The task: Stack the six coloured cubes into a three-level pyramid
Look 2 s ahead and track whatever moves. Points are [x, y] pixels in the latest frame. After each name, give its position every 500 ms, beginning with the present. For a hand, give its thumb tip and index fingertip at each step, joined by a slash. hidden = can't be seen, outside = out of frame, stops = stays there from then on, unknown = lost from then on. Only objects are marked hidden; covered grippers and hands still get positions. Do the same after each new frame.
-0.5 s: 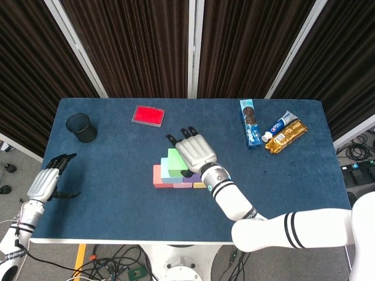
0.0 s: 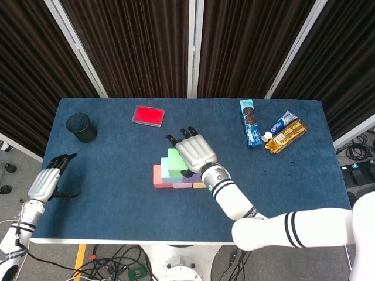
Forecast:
left robot hand: [81, 193]/[77, 154] [81, 193]/[78, 154] [75, 190]/[69, 151] [69, 190]/[61, 151] [65, 201]/[61, 164]
right robot hand: [182, 172]/[166, 136] [184, 175]/[166, 139] [216, 173]/[202, 131] [251, 179]/[244, 134] [289, 211]/[294, 170]

